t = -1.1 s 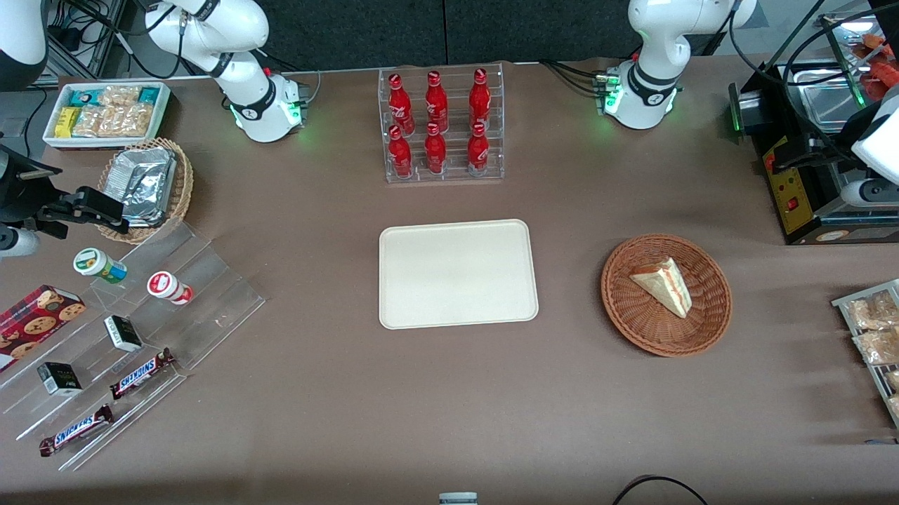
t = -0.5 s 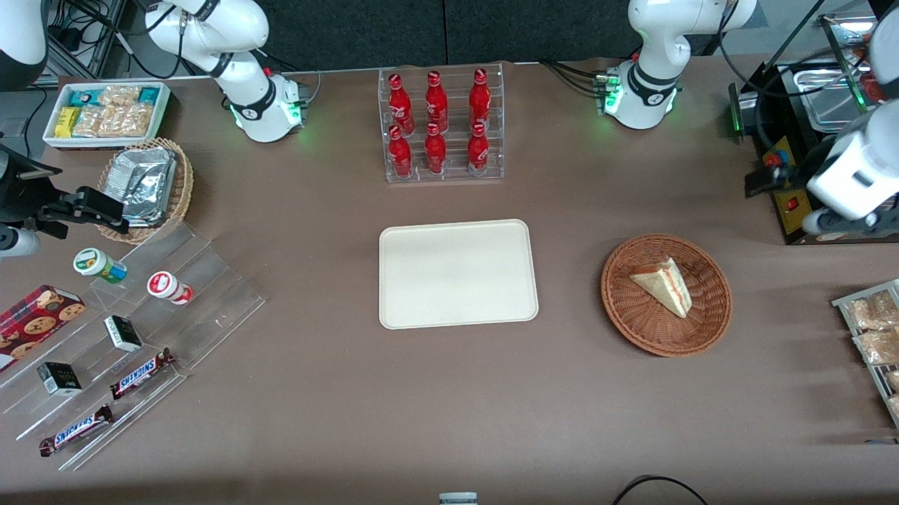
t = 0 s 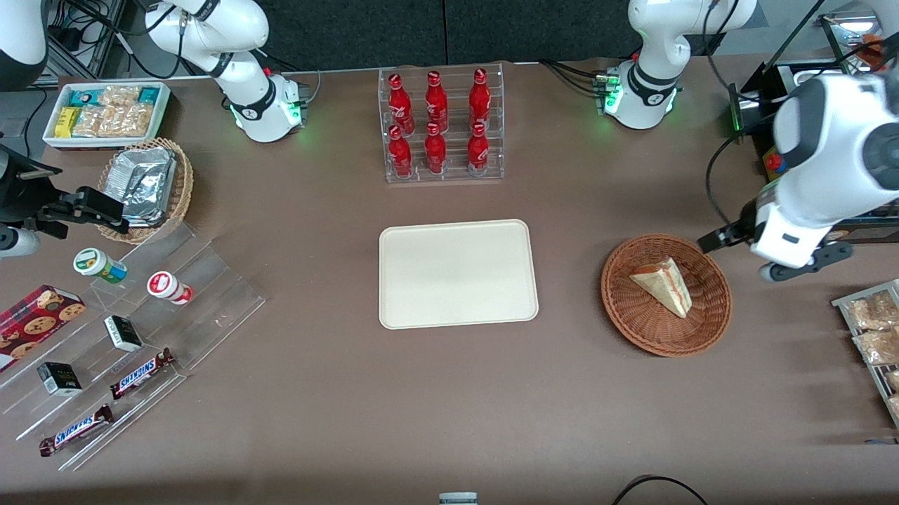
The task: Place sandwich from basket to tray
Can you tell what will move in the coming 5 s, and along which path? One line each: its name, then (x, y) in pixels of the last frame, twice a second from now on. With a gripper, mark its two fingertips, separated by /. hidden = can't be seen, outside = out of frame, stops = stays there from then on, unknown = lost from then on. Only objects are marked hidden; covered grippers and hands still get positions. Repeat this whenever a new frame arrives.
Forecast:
triangular sandwich: (663, 286) (663, 286) (663, 286) (663, 286) (663, 287) (653, 289) (617, 282) (540, 278) (482, 274) (464, 270) (458, 267)
gripper: (705, 248)/(749, 232) (682, 276)/(713, 252) (666, 281)/(695, 258) (653, 285)/(683, 264) (651, 285)/(677, 266) (662, 283)/(672, 276) (628, 259)/(634, 256) (522, 253)/(529, 252) (474, 257)/(480, 256) (457, 253)/(463, 253) (448, 251)/(466, 251)

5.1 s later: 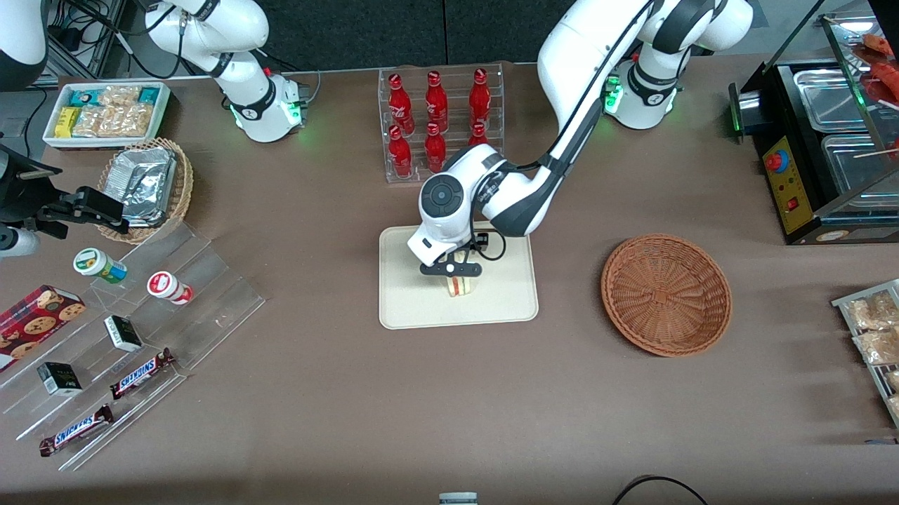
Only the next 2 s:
gripper: (445, 250)/(470, 251) (491, 239)/(535, 232) (626, 210)/(679, 195) (730, 168)/(788, 162) (748, 142)/(808, 141)

